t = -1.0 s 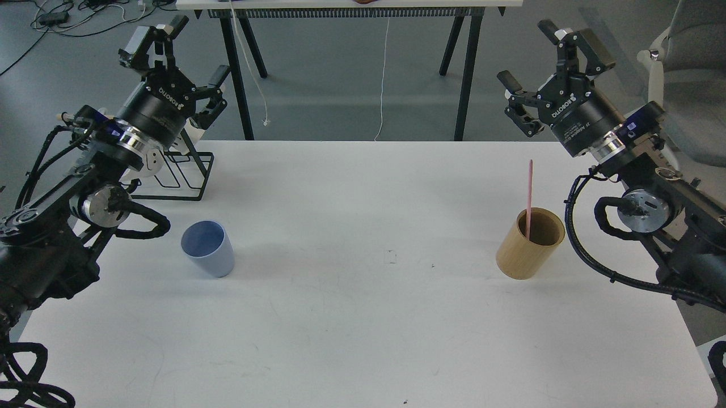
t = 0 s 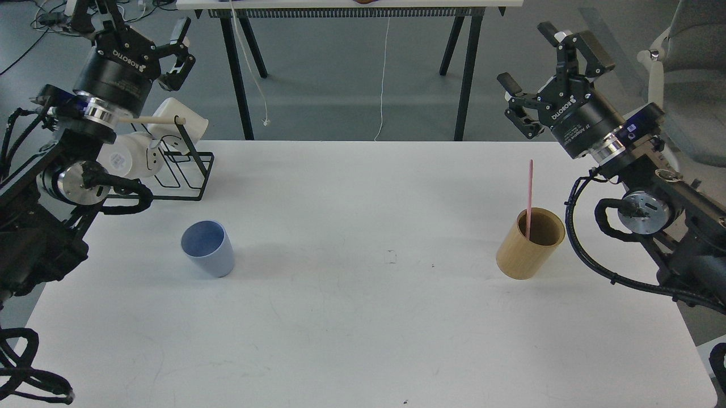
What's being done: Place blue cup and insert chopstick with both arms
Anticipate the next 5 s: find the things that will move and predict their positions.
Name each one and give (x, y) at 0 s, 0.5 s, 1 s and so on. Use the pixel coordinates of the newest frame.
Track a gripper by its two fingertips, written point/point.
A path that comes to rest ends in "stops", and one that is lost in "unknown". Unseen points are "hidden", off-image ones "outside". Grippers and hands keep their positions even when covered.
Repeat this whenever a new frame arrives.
blue cup: (209, 248) (209, 248) (209, 248) (209, 248) (209, 248) (215, 246) (270, 226) (324, 206) (349, 208) (352, 228) (354, 242)
robot's left gripper: outside/(190, 16) (227, 49)/(206, 74) (181, 215)/(144, 199) (188, 240)/(152, 225) (197, 236)/(171, 225) (188, 231)/(188, 231) (238, 165)/(238, 165) (364, 185)/(364, 185) (323, 189)/(323, 189) (341, 211)/(341, 211) (347, 227)/(336, 217)
robot's right gripper: (540, 25)/(502, 72) (550, 37)/(512, 83) (558, 45)/(521, 90) (562, 50)/(526, 94) (570, 50)/(533, 94) (571, 55)/(535, 99) (605, 38)/(563, 83) outside outside outside outside/(725, 75)

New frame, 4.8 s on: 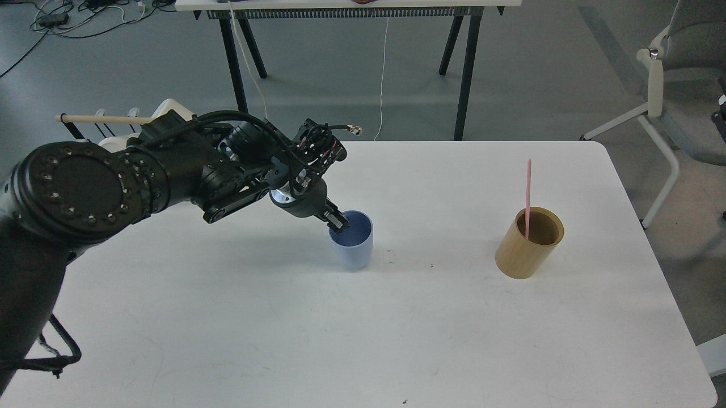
pink chopstick: (529, 213) (529, 213) (529, 213) (529, 213) (526, 214) (531, 212) (546, 160) (510, 90) (378, 149) (354, 187) (354, 210)
robot's left gripper: (341, 223)/(336, 219) (379, 228)/(349, 208) (388, 63)/(374, 100) (341, 30)/(347, 76) (339, 48)/(345, 93) (340, 54)/(346, 98) (340, 57)/(346, 101) (325, 97)/(331, 137) (290, 125)/(295, 163) (287, 132)/(292, 169) (287, 136)/(292, 173)
robot's right gripper: outside outside/(708, 89) (604, 92)/(623, 110) (537, 178)/(570, 165) (493, 183)/(506, 179) (507, 176)/(507, 176) (545, 136)/(545, 136) (514, 14)/(514, 14) (345, 110)/(345, 110) (333, 142)/(333, 142) (334, 174)/(356, 161)

